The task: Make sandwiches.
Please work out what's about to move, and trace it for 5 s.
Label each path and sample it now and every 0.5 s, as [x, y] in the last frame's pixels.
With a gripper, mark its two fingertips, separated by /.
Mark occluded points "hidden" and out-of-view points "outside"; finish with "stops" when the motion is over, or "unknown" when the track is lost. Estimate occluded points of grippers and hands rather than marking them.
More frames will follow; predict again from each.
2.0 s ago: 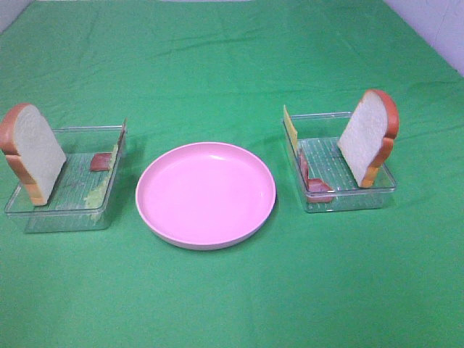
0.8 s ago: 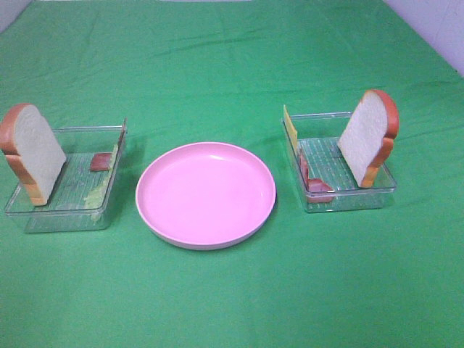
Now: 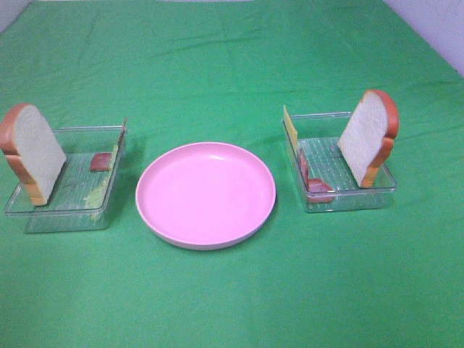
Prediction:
white bread slice: [33, 154] [33, 154] [33, 154] [33, 154] [32, 152] [34, 112] [83, 50] [184, 103] [211, 162] [215, 174] [213, 183]
left gripper: outside outside [0, 104]/[12, 102] [2, 137]/[47, 135] [9, 136]/[35, 135] [5, 94]/[27, 92] [46, 30]/[66, 23] [155, 86]/[171, 80] [185, 144]/[208, 138] [185, 153]/[223, 144] [166, 142]/[212, 134]

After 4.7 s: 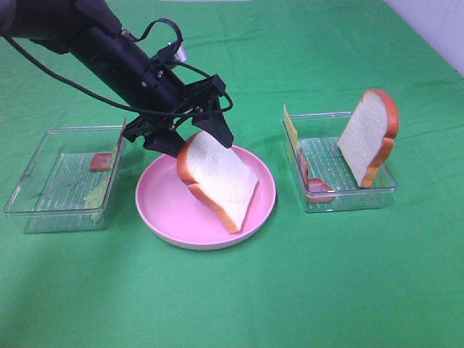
white bread slice: [217, 180] [210, 187] [204, 194] stops
pale green lettuce leaf: [102, 186] [102, 186] [102, 186] [102, 186] [102, 186] [137, 168] [177, 147] [217, 127] [215, 158] [210, 191] [206, 191]
left gripper: [185, 157]/[230, 147] [149, 129]/[197, 123] [113, 102]/[164, 99] [71, 140]/[126, 143] [80, 170]/[122, 174] [119, 158]/[148, 160] [161, 139]/[179, 140] [203, 120]/[210, 120] [195, 151]/[201, 151] [182, 182]/[191, 184] [150, 142]/[193, 152]

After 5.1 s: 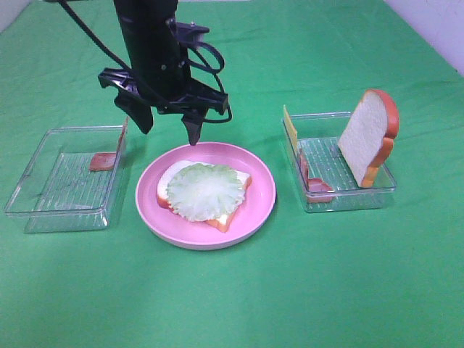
bacon strip: [111, 152] [111, 152] [111, 152] [111, 152] [111, 152] [113, 148] [136, 109] [190, 143] [234, 173] [225, 174] [216, 176]
left gripper: [146, 133]/[193, 145] [112, 87]/[162, 91] [84, 98]/[134, 99] [88, 134]/[134, 137] [102, 141]/[121, 143] [111, 137]/[117, 137] [130, 99]/[136, 99] [174, 130]/[180, 130] [208, 152]/[218, 153] [185, 117]/[215, 121] [161, 82]/[212, 89]

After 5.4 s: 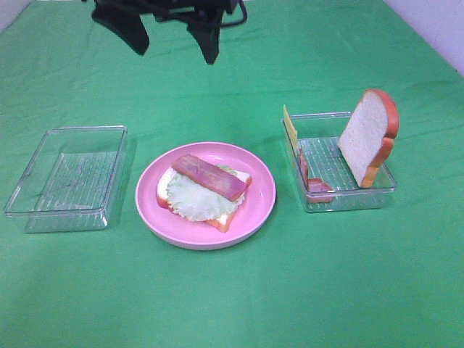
bacon strip: [312, 181] [312, 181] [312, 181] [312, 181] [312, 181] [312, 181] [312, 181] [312, 181] [313, 181] [315, 181] [292, 168]
right gripper: outside outside outside outside outside outside outside outside [296, 152]/[331, 146] [301, 163]/[315, 162] [283, 151]/[288, 154]

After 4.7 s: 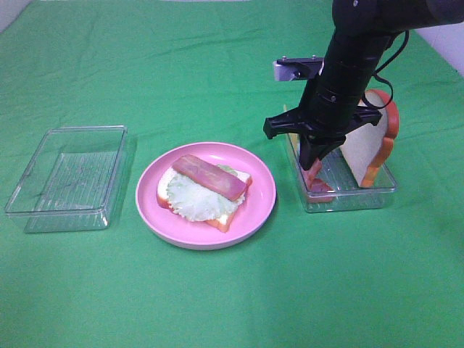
bacon strip: [315, 181] [272, 156] [230, 130] [173, 136] [174, 160] [191, 185] [191, 190] stops
right gripper: [303, 168]/[308, 170] [266, 137]/[271, 141] [228, 105]/[233, 112] [174, 111]/[178, 119] [180, 144]/[185, 149] [202, 158]/[232, 159] [227, 139]/[269, 134] [248, 133]/[285, 127] [266, 134]/[294, 129] [283, 134]/[302, 130] [293, 127]/[300, 128]

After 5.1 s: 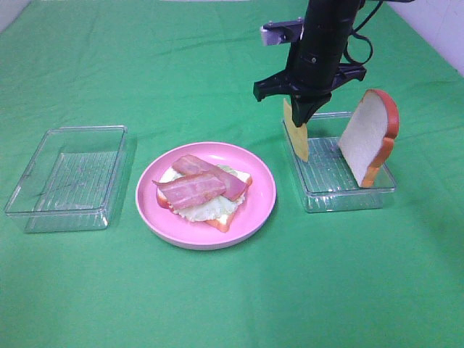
yellow cheese slice: [296, 130] [240, 98] [189, 128] [183, 159] [177, 191] stops
white bread slice: [369, 138] [369, 138] [369, 138] [369, 138] [369, 138] [369, 138] [369, 138] [369, 138] [369, 109] [296, 82] [212, 126]
right gripper: [296, 125]/[300, 127] [244, 86]/[249, 90] [200, 105]/[211, 109] [209, 125]/[237, 124] [219, 145]/[263, 139] [287, 116]/[335, 111] [354, 87]/[407, 83] [365, 117]/[393, 113] [372, 88]/[388, 85] [309, 59]/[324, 65] [230, 102]/[244, 114]

